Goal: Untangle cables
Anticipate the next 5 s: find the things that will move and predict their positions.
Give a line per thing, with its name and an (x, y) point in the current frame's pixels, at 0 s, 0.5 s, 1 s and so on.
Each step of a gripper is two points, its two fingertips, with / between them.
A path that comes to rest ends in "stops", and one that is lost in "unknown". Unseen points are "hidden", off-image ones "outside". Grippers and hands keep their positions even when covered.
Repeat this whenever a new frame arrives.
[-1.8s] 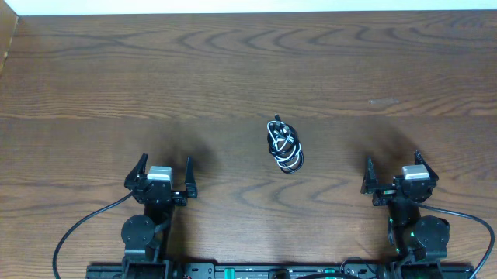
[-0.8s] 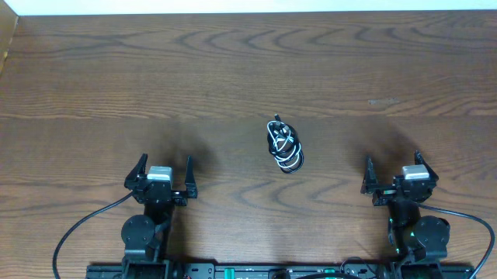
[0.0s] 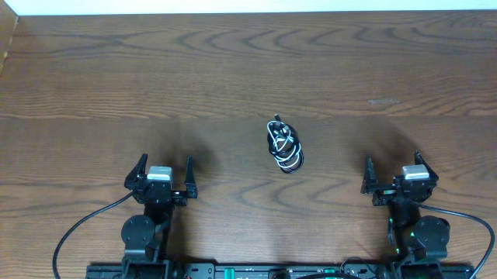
black cable: (285, 145) (285, 145) (285, 145) (285, 145) (285, 146) (284, 148) (294, 142) (298, 139) (296, 139) (303, 143) (311, 147)
white cable: (284, 145) (284, 145) (284, 145) (284, 146) (284, 147) (284, 149) (294, 144) (299, 140) (296, 140) (304, 144) (312, 148)
robot's left gripper: (148, 156)/(189, 160) (148, 159)/(188, 159) (158, 164)/(196, 160) (168, 152)/(205, 149) (231, 113)/(254, 116) (265, 140)/(282, 145) (288, 136)/(289, 136) (273, 140)/(291, 144) (282, 119)/(300, 123) (297, 144)/(314, 148) (296, 148)/(312, 154)
robot's right gripper: (368, 157)/(413, 153) (368, 157)/(412, 153) (366, 160)/(408, 157) (356, 153)/(397, 147) (355, 153)/(396, 148) (355, 153)/(396, 148) (344, 156)/(380, 152) (329, 154)/(358, 153) (332, 154)/(360, 153) (342, 156)/(373, 156) (342, 157)/(373, 158)

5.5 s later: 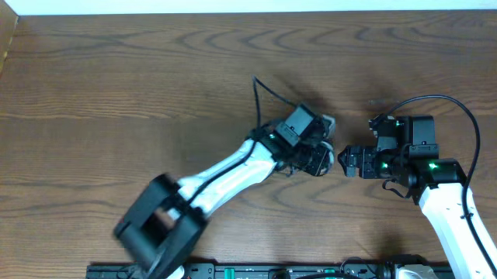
black cable: (318, 151) (298, 149) (296, 143) (295, 144) (286, 139) (277, 134) (278, 134) (283, 135) (301, 147) (313, 156) (307, 154)
white cable: (320, 152) (301, 152) (299, 146) (298, 147) (289, 141) (280, 135) (282, 136) (287, 139) (304, 153) (316, 162) (311, 162)
robot's left gripper: (325, 162)/(326, 162) (294, 149)/(295, 149) (305, 143)/(306, 143) (282, 137)/(283, 137) (225, 140)/(248, 132) (233, 129)/(256, 124) (259, 133)/(279, 138) (266, 135)/(269, 135) (303, 145)/(304, 146) stops
robot's right gripper: (340, 157)/(373, 157) (335, 150)/(365, 151) (342, 154)/(372, 156) (344, 157)/(374, 160) (344, 159)/(374, 163) (344, 159)/(374, 163) (344, 159)/(374, 163) (344, 160)/(374, 163) (328, 158)/(353, 159) (322, 160)/(330, 159) (327, 167)/(331, 166)

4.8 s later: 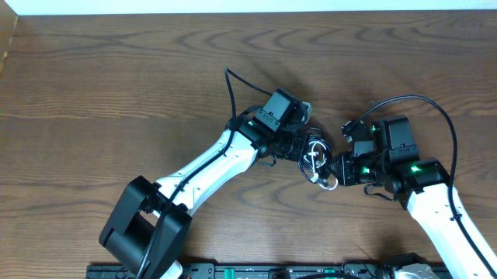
black cable: (315, 157) (296, 151) (291, 150) (293, 151) (291, 153) (285, 157) (285, 156) (284, 156) (283, 156) (282, 155) (291, 158)
white cable: (318, 164) (300, 158) (296, 157) (297, 157) (295, 160) (290, 164) (291, 163) (294, 162) (294, 162) (284, 164) (290, 167)
robot's left gripper: (306, 148)/(307, 149) (301, 146)/(302, 146) (274, 139)/(276, 139) (280, 141)/(282, 141) (286, 145)/(287, 145) (272, 149)/(274, 150) (277, 147)/(278, 147) (278, 143)/(280, 144) (264, 143)/(266, 144) (273, 144)/(275, 144) (284, 148)/(286, 148)
robot's right gripper: (327, 165)/(331, 165) (339, 174)/(339, 174) (347, 155)/(357, 156) (310, 175)/(319, 170) (312, 171)/(312, 171) (383, 178)/(383, 178) (292, 177)/(301, 171) (296, 174)/(296, 174) (351, 183)/(351, 183) (327, 151)/(338, 152) (302, 161)/(303, 160)

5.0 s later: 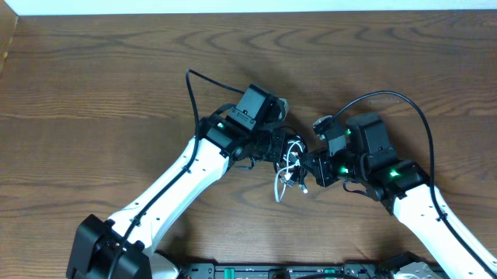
black cable: (291, 157) (293, 159) (292, 159) (289, 161) (295, 160) (301, 162) (303, 162) (304, 166) (310, 166) (316, 162) (280, 150)
white cable: (290, 167) (293, 166) (291, 165) (290, 166) (297, 166) (303, 170) (304, 168) (306, 174) (315, 177) (328, 172) (281, 163)
robot's left gripper: (284, 148)/(285, 148) (285, 148)/(287, 148) (285, 148)/(286, 148) (280, 147)/(281, 148) (291, 149)/(292, 150) (303, 154)/(305, 155) (300, 154)/(302, 154) (305, 157)/(306, 157) (304, 155)/(305, 155) (276, 152)/(278, 152) (238, 142)/(240, 142)
robot's right gripper: (301, 161)/(303, 160) (364, 182)/(364, 182) (308, 165)/(318, 161) (306, 168)/(320, 161) (306, 166)/(312, 163) (312, 165)/(312, 165) (337, 162)/(345, 162) (307, 165)/(314, 161) (310, 164)/(310, 164) (346, 171)/(346, 171) (386, 183)/(386, 183)

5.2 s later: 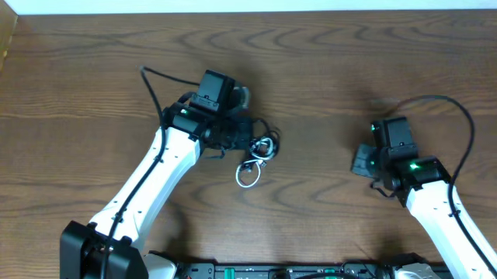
black cable: (261, 145) (296, 153) (307, 157) (319, 154) (333, 153) (322, 152) (315, 153) (318, 155) (318, 157) (316, 164) (316, 169)
white cable: (257, 158) (287, 166) (296, 168) (317, 164) (333, 160) (321, 156) (316, 157) (318, 160) (319, 160) (305, 164) (298, 166)
robot's left gripper: (254, 138)/(255, 138) (303, 145)/(304, 145) (306, 146)/(307, 147) (305, 146)/(306, 146) (251, 122)/(252, 122) (257, 140)/(270, 142) (281, 152)/(294, 155) (294, 152)/(308, 157) (294, 153)/(308, 158) (293, 165)/(294, 165) (278, 148)/(280, 149)
robot's right gripper: (357, 157)/(362, 158) (322, 155)/(332, 156) (325, 160)/(337, 162) (339, 174)/(339, 174) (406, 186)/(406, 186) (329, 162)/(329, 162) (337, 178)/(337, 178) (337, 178)/(337, 178) (337, 178)/(337, 178) (355, 187)/(355, 187) (381, 173)/(388, 177)

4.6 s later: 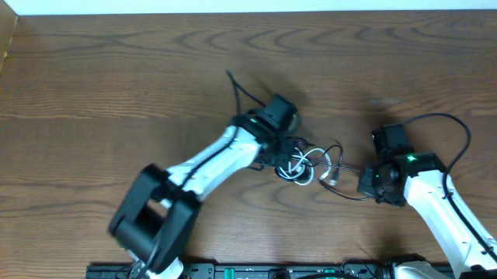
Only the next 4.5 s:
black cable: (315, 166) (316, 169) (321, 174) (325, 179) (319, 180) (313, 181) (313, 181) (305, 181) (316, 152) (311, 160)
white cable: (302, 165) (297, 166) (298, 169) (305, 173) (308, 172) (311, 171) (311, 171) (301, 167) (282, 142) (299, 145)
robot's left gripper: (282, 159)/(284, 159) (285, 151)/(287, 152) (298, 159)/(299, 160) (282, 171)/(283, 172) (239, 129)/(241, 129) (284, 162)/(296, 167) (289, 164)/(300, 168) (281, 158)/(282, 159) (254, 129)/(255, 129) (310, 139)/(311, 139)
robot's right gripper: (373, 190)/(373, 190) (349, 159)/(365, 165) (302, 156)/(314, 152) (358, 173)/(358, 173) (370, 160)/(370, 160) (331, 157)/(331, 157) (332, 159)/(332, 159) (365, 183)/(365, 183) (353, 154)/(371, 161) (309, 147)/(327, 144)

